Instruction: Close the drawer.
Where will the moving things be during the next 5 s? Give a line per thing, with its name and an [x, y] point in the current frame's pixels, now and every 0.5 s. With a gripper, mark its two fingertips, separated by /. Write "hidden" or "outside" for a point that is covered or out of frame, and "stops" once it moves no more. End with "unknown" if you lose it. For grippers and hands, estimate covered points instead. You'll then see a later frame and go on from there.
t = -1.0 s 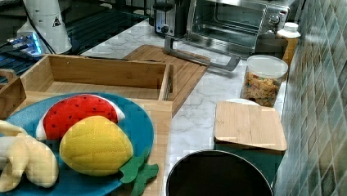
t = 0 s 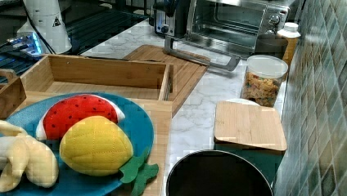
wooden drawer: [98, 81] [98, 81] [98, 81] [98, 81] [98, 81] [96, 85] [93, 91] [91, 95] hidden hidden hidden
black robot gripper: [171, 16]/[169, 16] [166, 26]/[163, 25] [161, 35]/[158, 34] [146, 47]/[143, 45] [131, 58]/[129, 57] [123, 67]/[121, 65] [119, 73]/[117, 72] [113, 82]/[111, 81] [97, 102]/[94, 100] stops

